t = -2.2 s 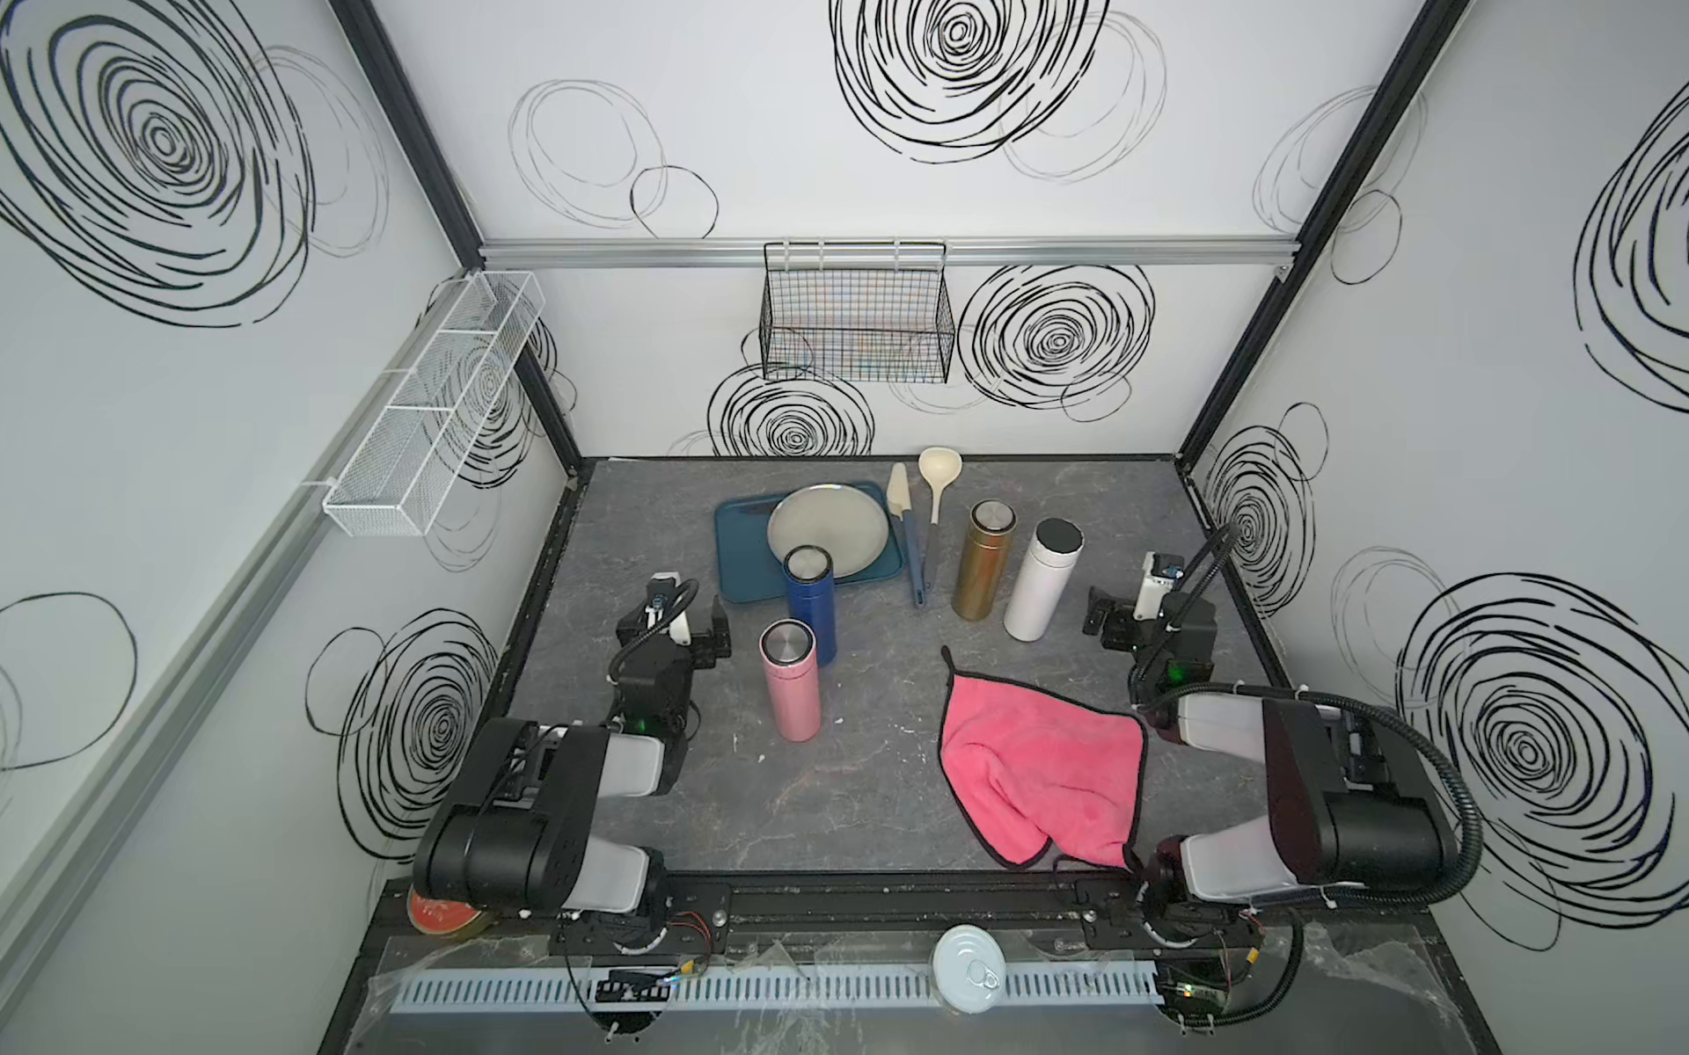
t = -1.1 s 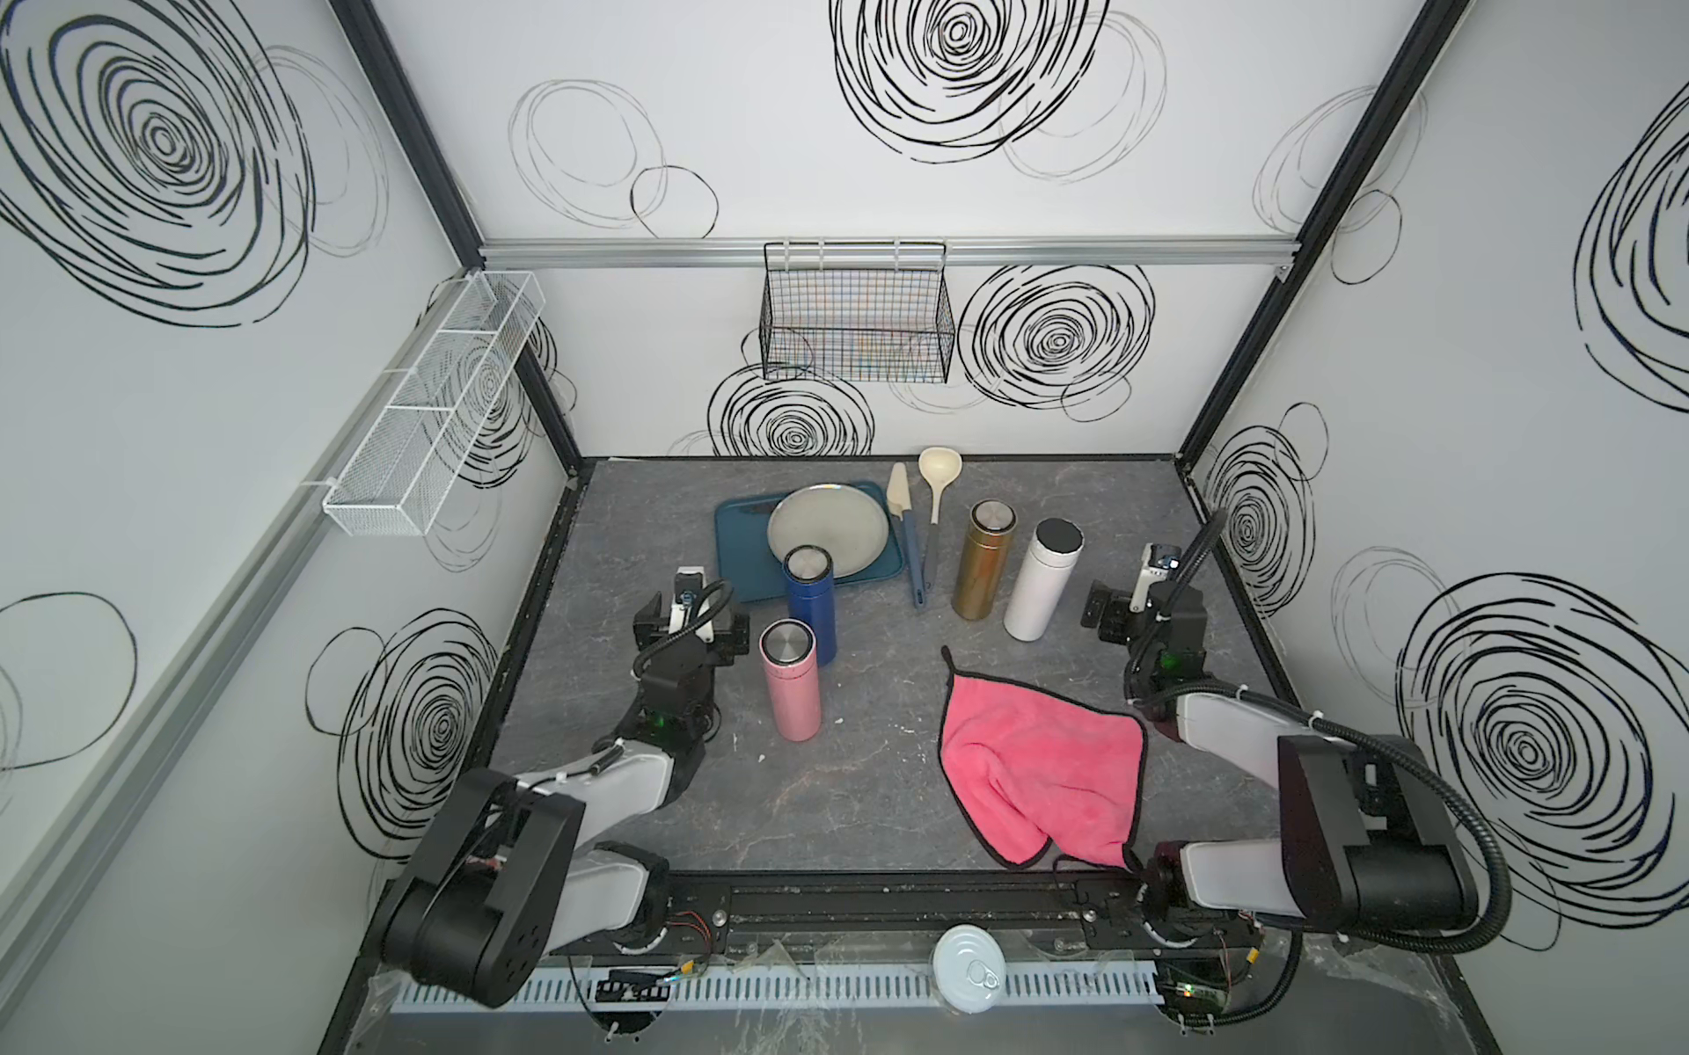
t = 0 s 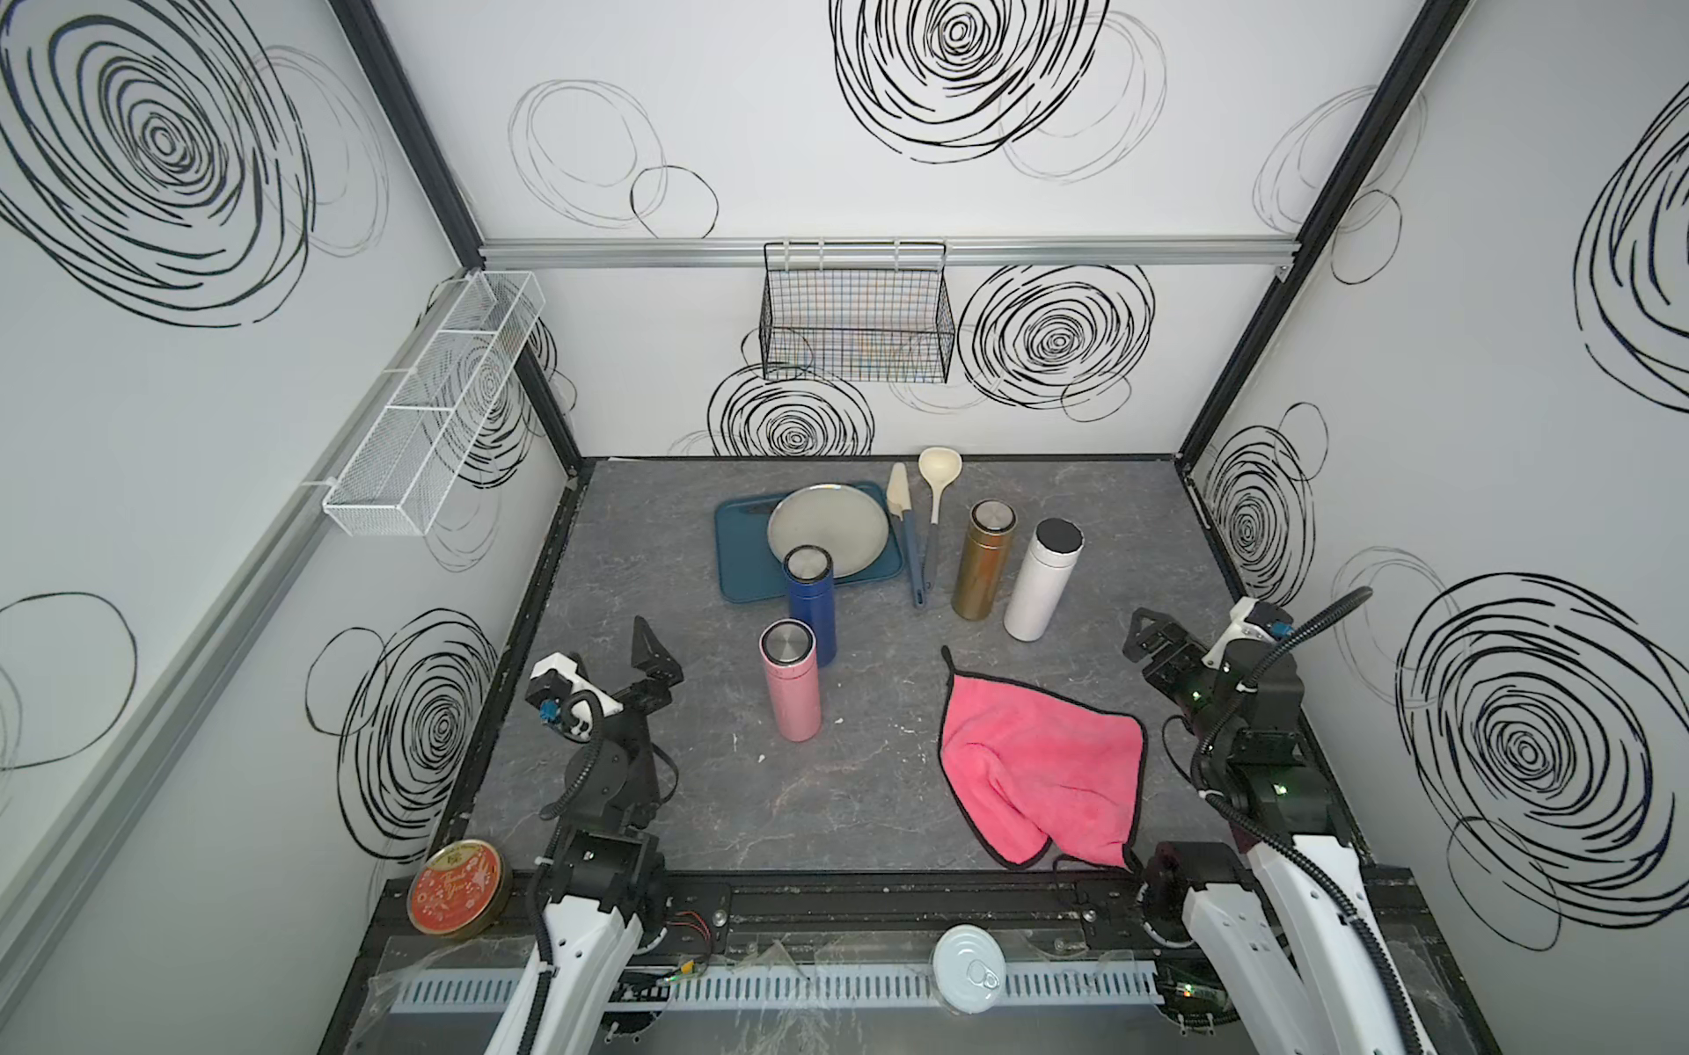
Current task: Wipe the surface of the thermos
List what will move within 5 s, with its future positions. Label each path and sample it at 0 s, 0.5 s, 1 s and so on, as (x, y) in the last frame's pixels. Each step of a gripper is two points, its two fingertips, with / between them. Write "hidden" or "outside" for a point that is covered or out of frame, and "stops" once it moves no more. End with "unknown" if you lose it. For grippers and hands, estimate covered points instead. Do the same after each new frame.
pink cloth with black trim: (1040, 765) (1040, 765) (1040, 765) (1025, 758) (1001, 746) (985, 736) (1001, 735) (1017, 734) stops
robot's left gripper: (576, 655)/(639, 620) (613, 659)/(674, 629) (632, 657)/(695, 633) (631, 655)/(695, 632) (632, 653)/(696, 630) (634, 651)/(698, 629) (688, 615)/(757, 628) (774, 645)/(841, 681) (744, 626)/(816, 646) (748, 622)/(816, 642) (767, 629)/(814, 645)
robot's right gripper: (1137, 612)/(1189, 653) (993, 711)/(1057, 724) (980, 738)/(1046, 744) (1004, 757)/(1070, 770) (964, 747)/(1026, 748) (979, 733)/(981, 733) (1008, 692)/(1011, 693) (1030, 695)/(1033, 696) stops

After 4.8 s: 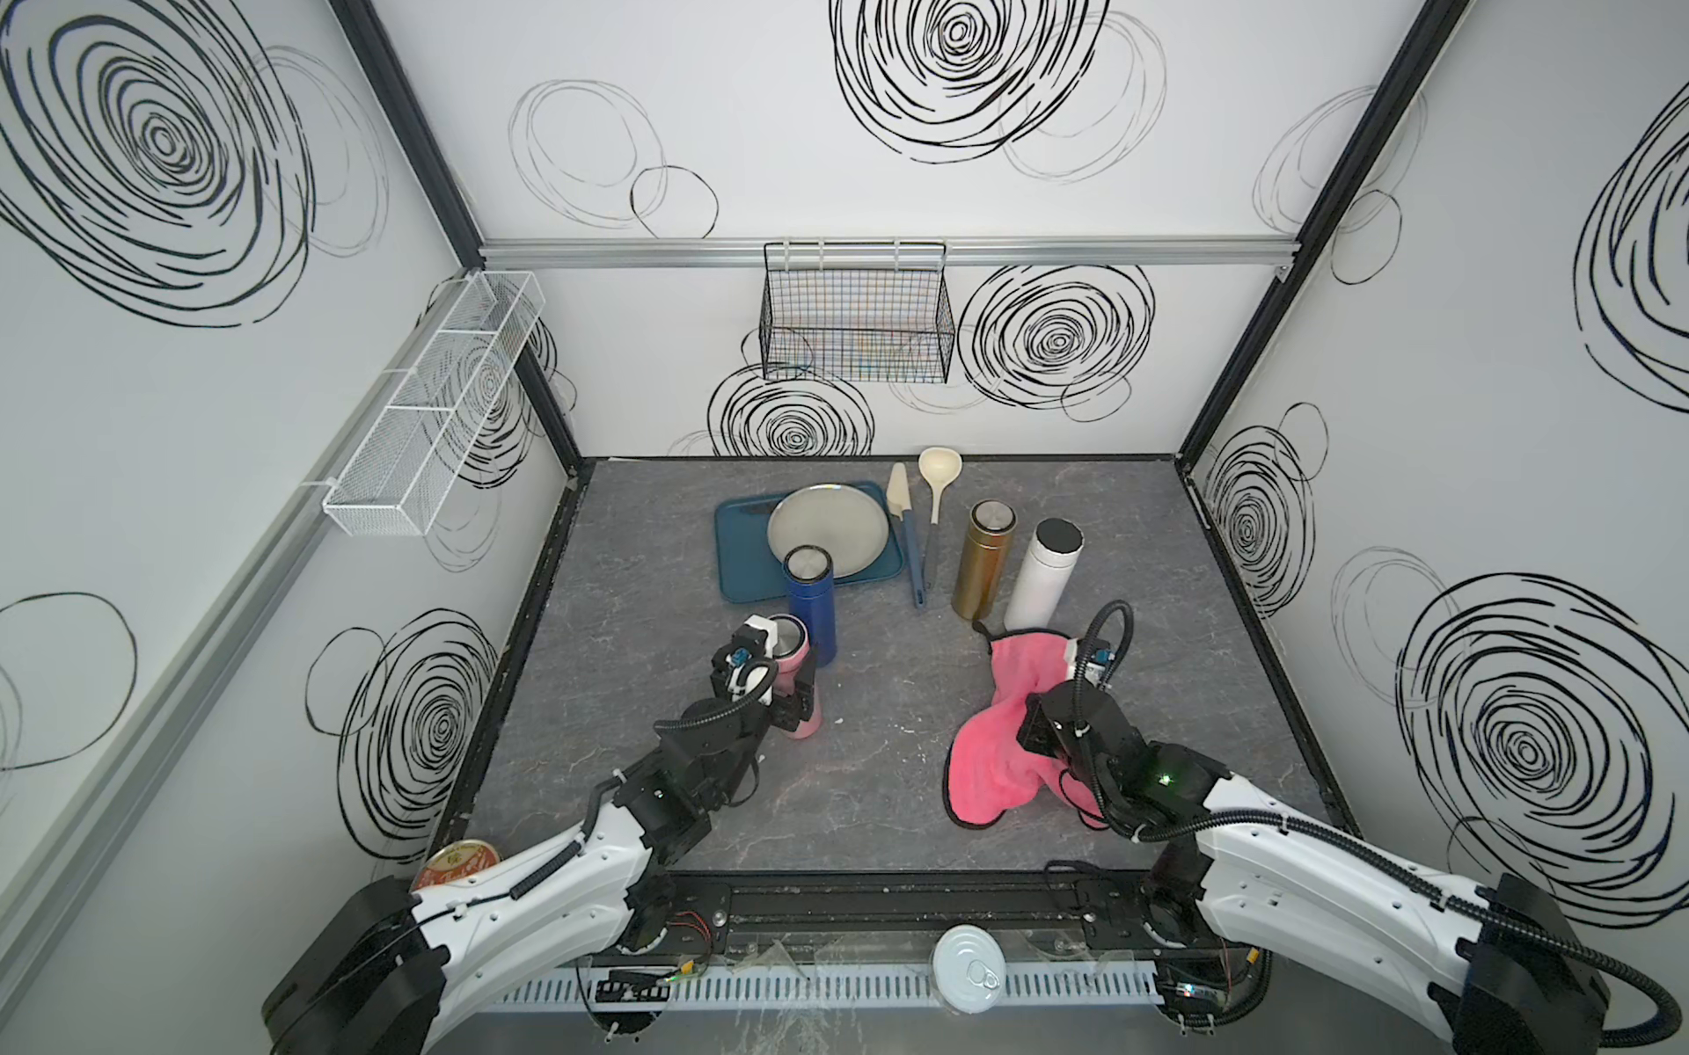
pink thermos: (789, 678) (791, 678) (797, 675) (813, 694) (879, 712) (885, 709) (891, 706) (896, 705) stops
pink cloth with black trim: (1021, 733) (1021, 733) (1011, 736) (940, 725) (934, 720) (937, 720) (940, 720) (940, 725) (940, 729) (945, 725) (942, 746)
robot's left gripper: (762, 628)/(816, 645) (768, 623)/(819, 640) (779, 619)/(824, 636) (786, 628)/(832, 642) (861, 649)/(907, 679) (884, 645)/(930, 678) (887, 642)/(933, 677) (892, 645)/(938, 682) (896, 648)/(942, 685) stops
robot's right gripper: (1031, 698)/(1034, 699) (1029, 699)/(1032, 700) (1012, 703)/(1015, 703) (947, 689)/(950, 688) (933, 697)/(935, 696) (932, 679)/(934, 678) (939, 713)/(941, 712) (940, 734)/(941, 732) (934, 724)/(935, 722) (940, 712)/(941, 710) (943, 729)/(946, 727)

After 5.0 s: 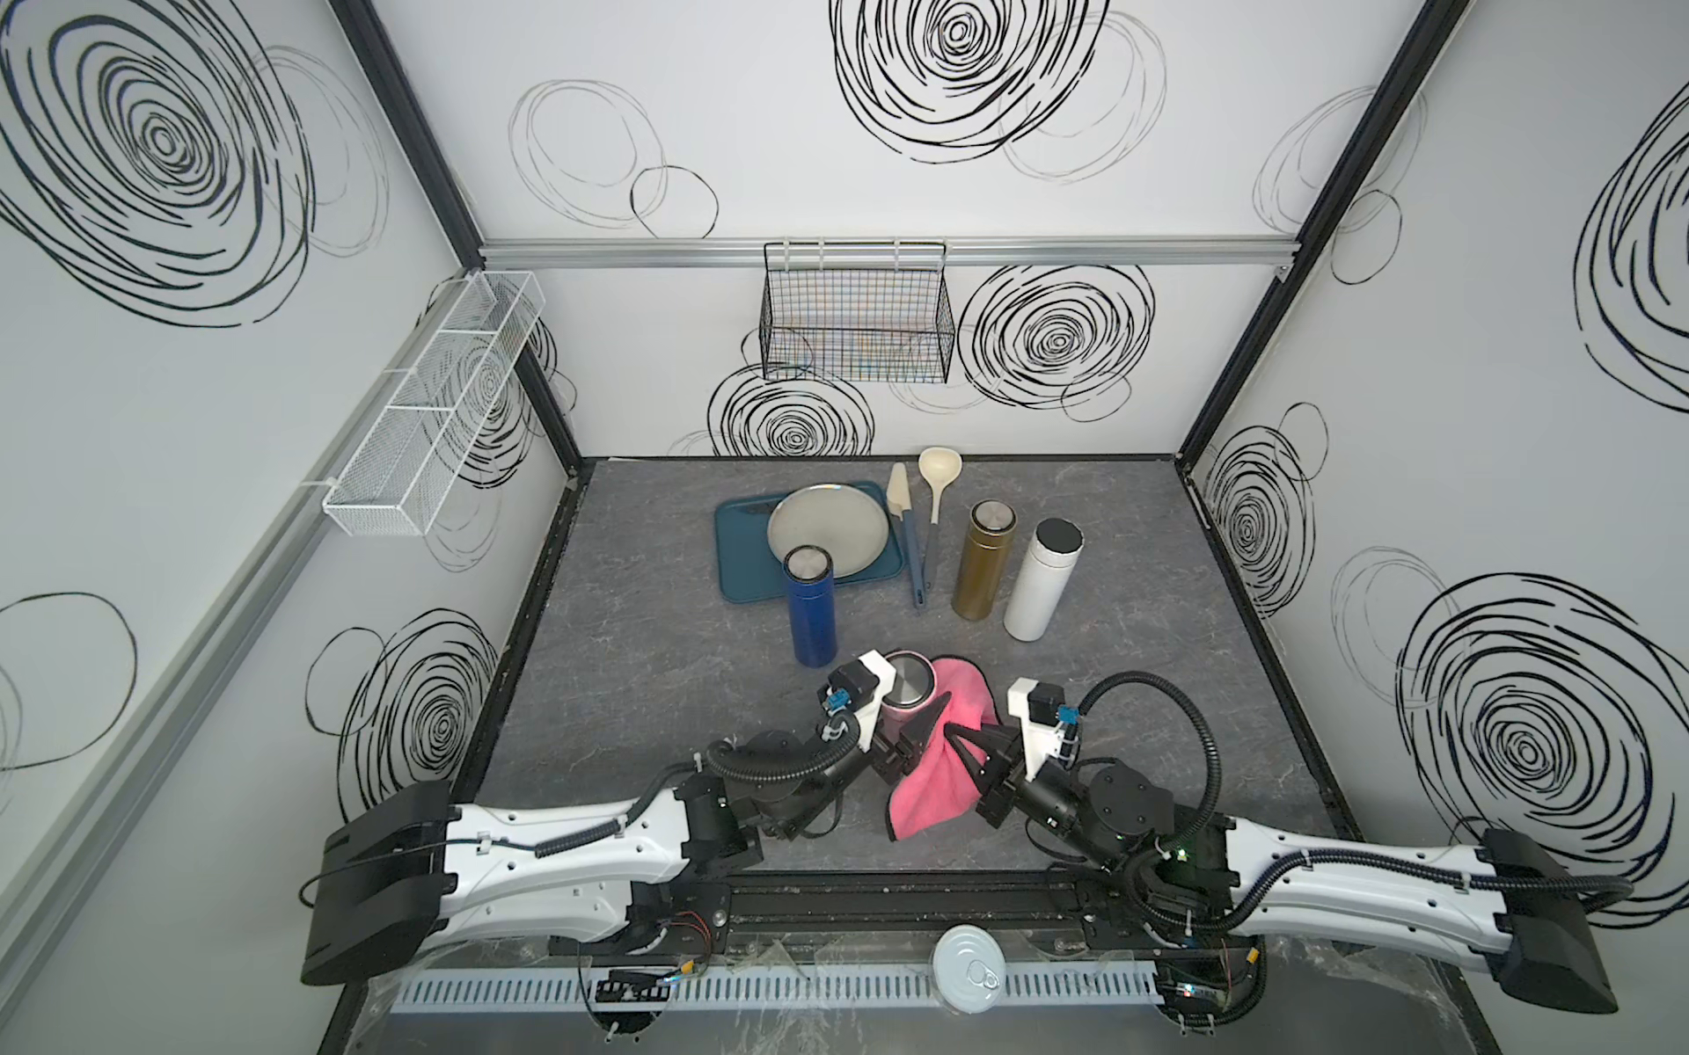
robot's left gripper: (905, 655)/(949, 694) (907, 658)/(950, 701) (909, 663)/(951, 709) (909, 665)/(950, 713) (921, 680)/(958, 735) (909, 682)/(944, 738) (912, 689)/(941, 748) (909, 681)/(936, 741) (916, 696)/(938, 758) stops

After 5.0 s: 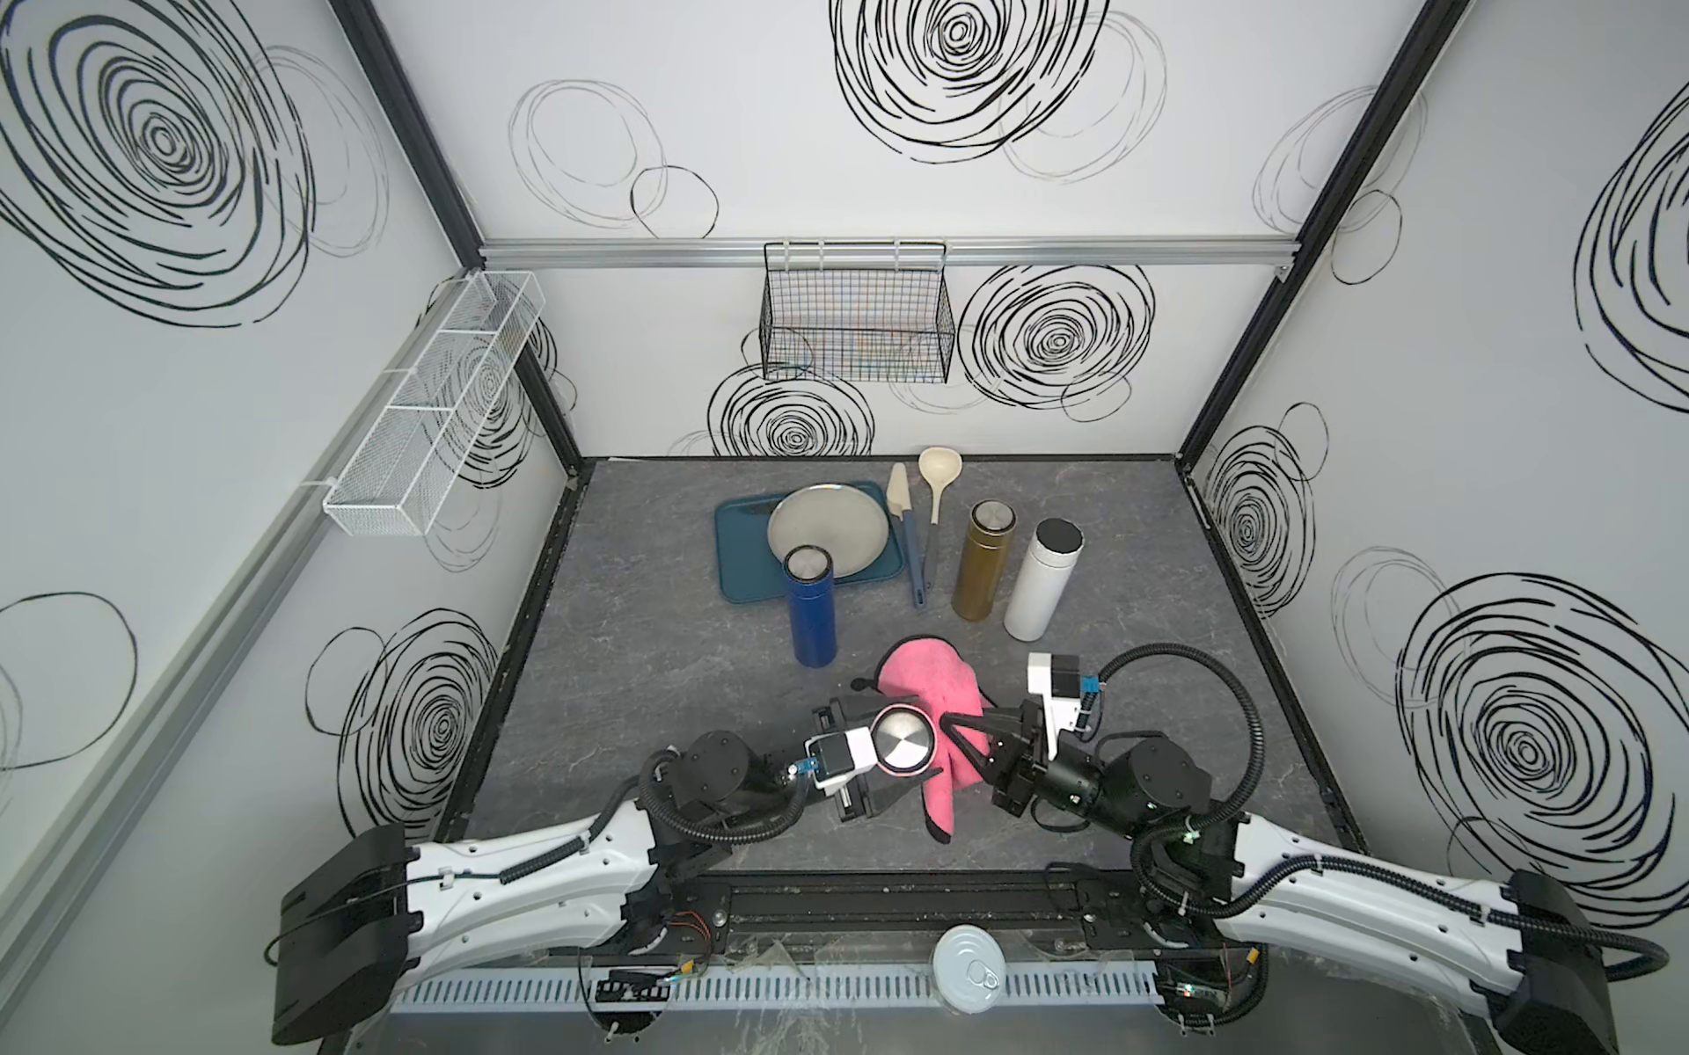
pink thermos: (900, 741) (900, 757) (903, 770) (909, 772) (913, 773) (912, 776) (911, 780) stops
pink cloth with black trim: (934, 723) (937, 760) (932, 744) (929, 733) (931, 720) (929, 719) (926, 721) (923, 724) (917, 729) stops
robot's left gripper: (918, 699)/(940, 765) (921, 722)/(937, 790) (928, 750)/(934, 817) (942, 764)/(938, 828) (949, 771)/(941, 832) (950, 778)/(939, 836) (950, 787)/(937, 843) (948, 800)/(930, 853) (948, 802)/(928, 853) stops
robot's right gripper: (937, 720)/(937, 718) (931, 738)/(933, 736) (931, 734)/(932, 732) (937, 717)/(937, 715) (939, 713)/(940, 711) (941, 722)/(941, 720) (935, 727)/(936, 726) (930, 721)/(930, 719) (922, 727)/(922, 724) (917, 733)/(918, 731) (900, 727)/(901, 725)

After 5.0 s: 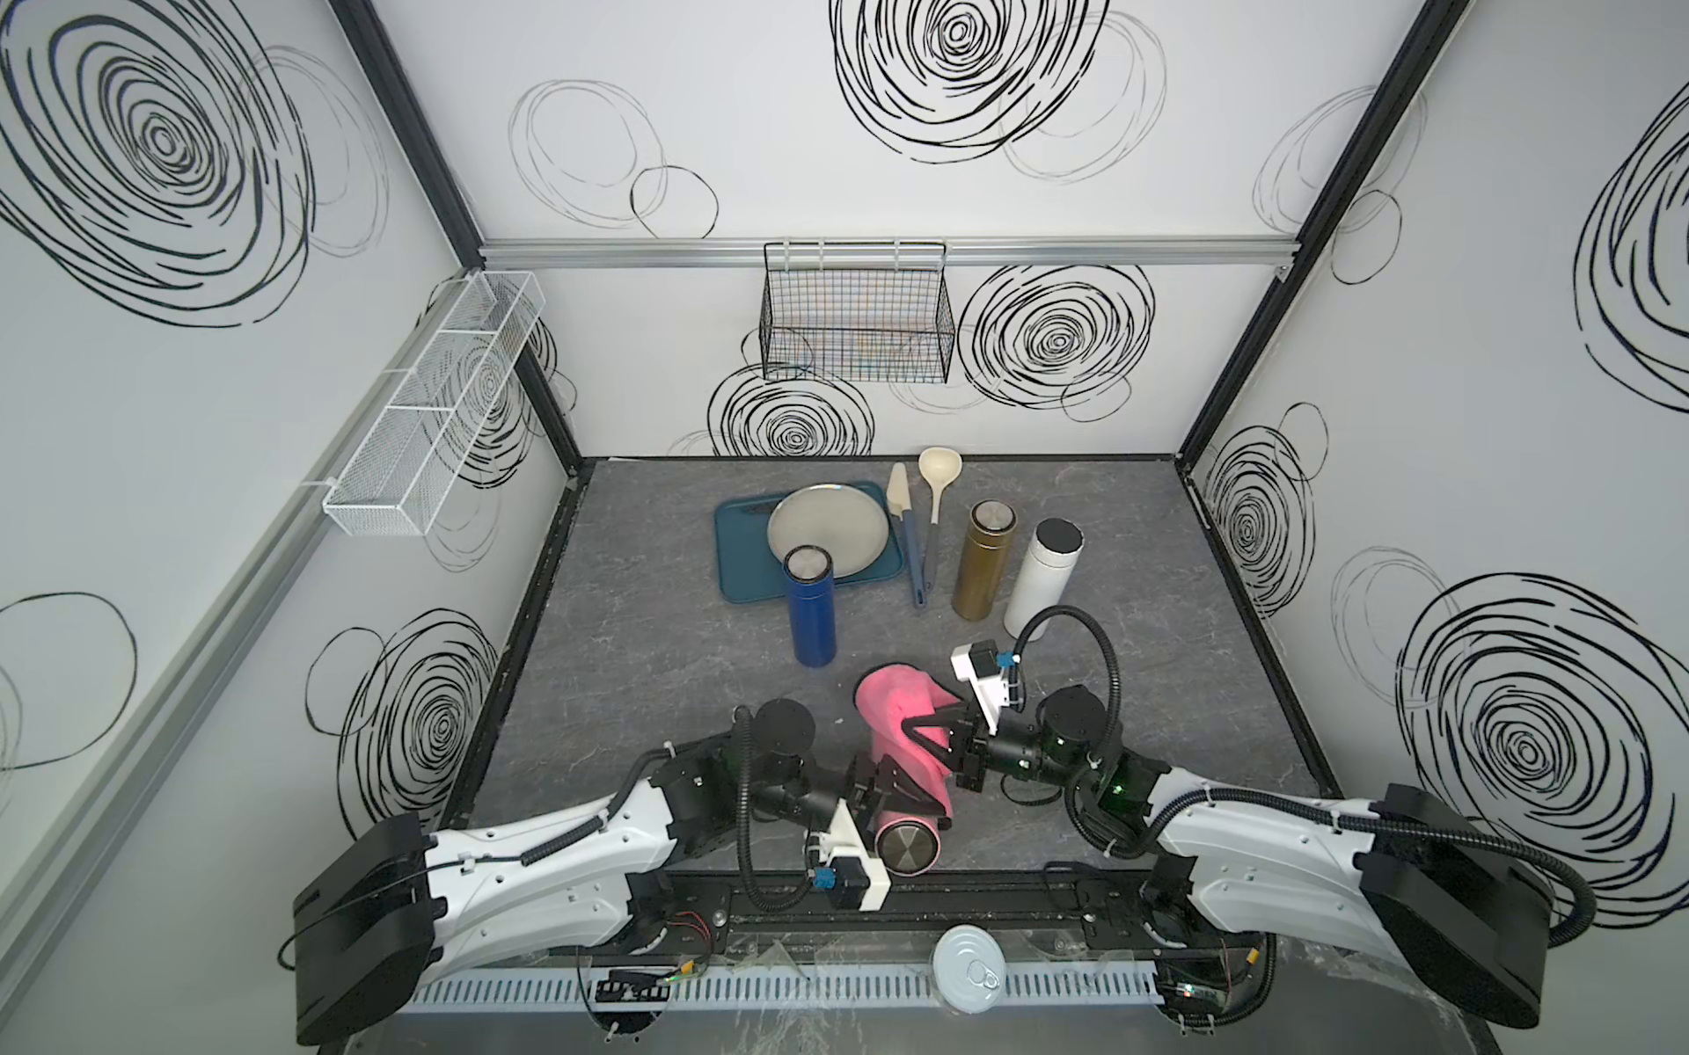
pink thermos: (905, 791) (913, 757) (904, 714) (892, 689) (895, 695) (884, 683) stops
pink cloth with black trim: (911, 731) (932, 720) (933, 745) (916, 761) (914, 779) (916, 762) (918, 750) (920, 738) (921, 724) (918, 705) (918, 702)
robot's left gripper: (943, 813)/(920, 864) (938, 737)/(944, 800) (902, 627)/(945, 670) (883, 626)/(931, 657) (873, 637)/(930, 651) (866, 624)/(921, 620) (860, 629)/(913, 619) (856, 631)/(907, 617) stops
robot's right gripper: (900, 727)/(901, 725) (934, 708)/(935, 706) (930, 711)/(931, 709) (915, 731)/(917, 729) (899, 741)/(900, 738) (898, 719)/(900, 717) (918, 733)/(919, 731) (909, 731)/(911, 728) (889, 705)/(891, 703) (879, 697)/(881, 695) (894, 705)/(897, 703)

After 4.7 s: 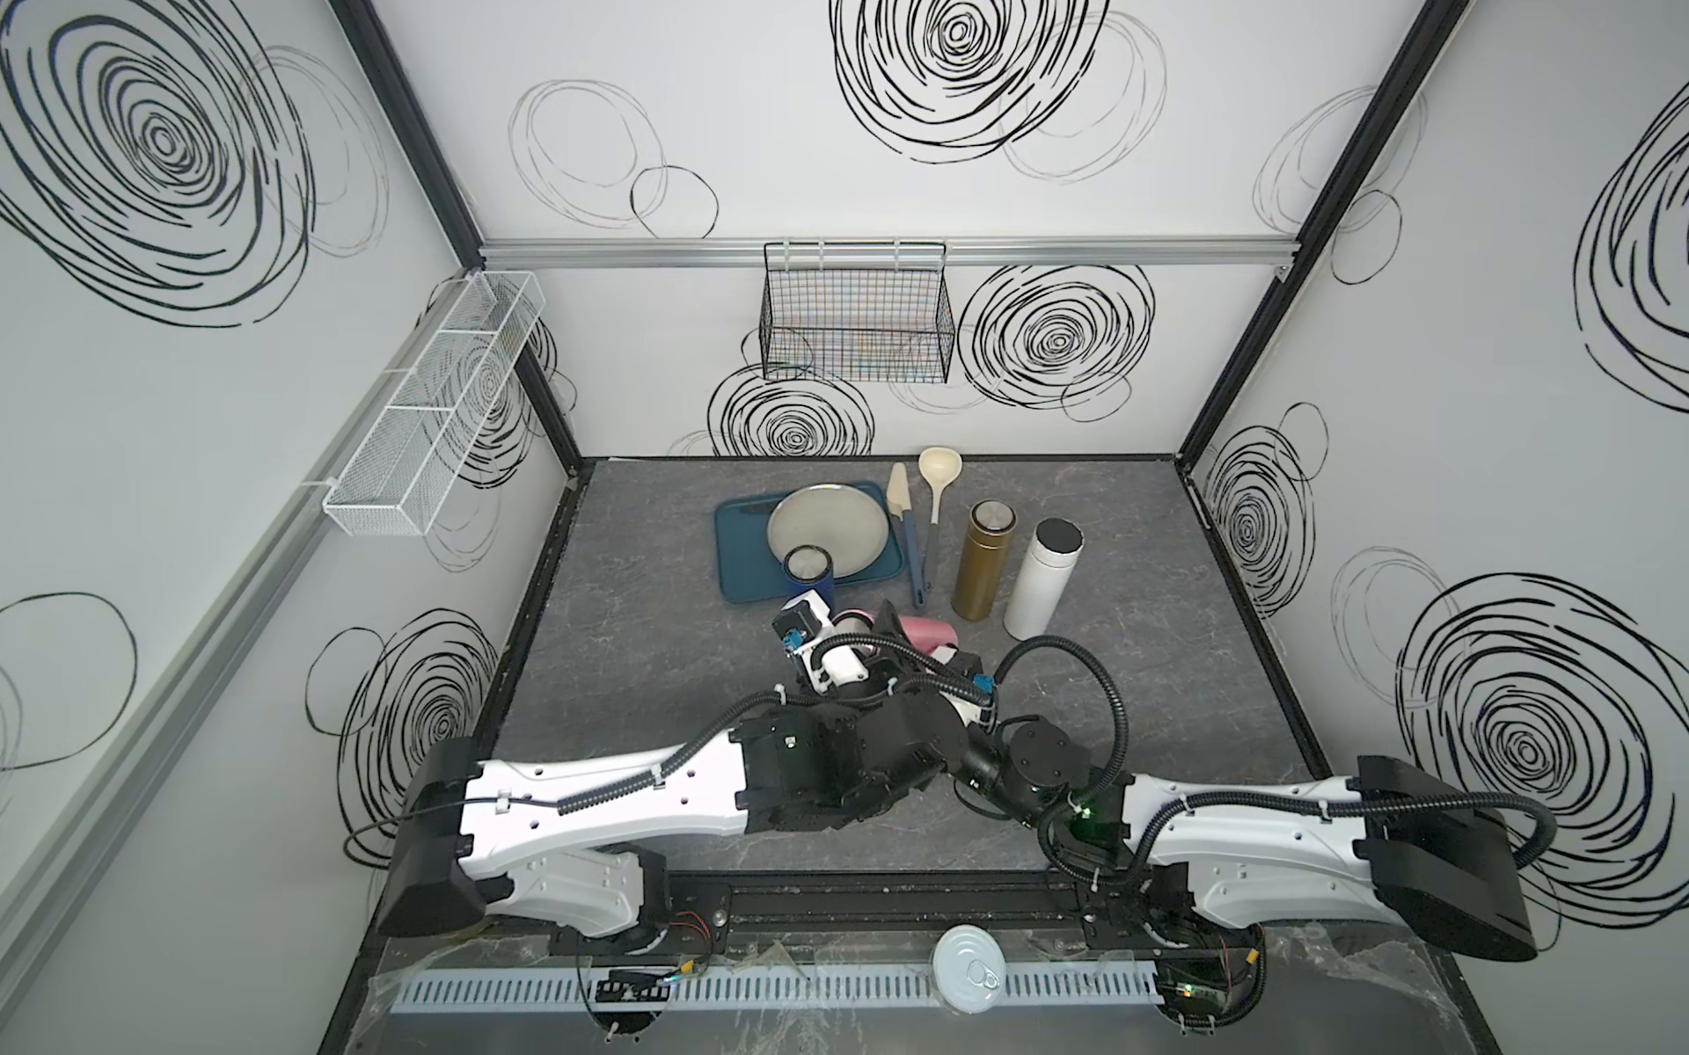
pink thermos: (871, 678) (873, 681) (880, 683) (894, 684) (905, 686) (918, 694) (929, 709) (932, 723) (932, 721) (935, 715) (935, 706)
pink cloth with black trim: (916, 699) (919, 704) (926, 708) (937, 714) (937, 738) (961, 717) (976, 731) (987, 741) (982, 734) (986, 713) (992, 679)
robot's left gripper: (838, 629)/(888, 606) (845, 635)/(893, 612) (845, 632)/(895, 612) (869, 627)/(924, 626) (892, 624)/(945, 637) (914, 627)/(965, 654) (928, 647)/(974, 686) (940, 668)/(981, 715) (934, 668)/(975, 717) (939, 653)/(986, 697) (920, 645)/(972, 679)
robot's right gripper: (874, 688)/(877, 686) (870, 689)/(872, 686) (904, 697)/(906, 695) (927, 700)/(929, 698) (947, 688)/(949, 686) (972, 686)/(973, 684) (976, 695)/(979, 694) (966, 698)/(968, 697) (955, 683)/(957, 681) (977, 670)/(979, 669) (984, 644)/(985, 642)

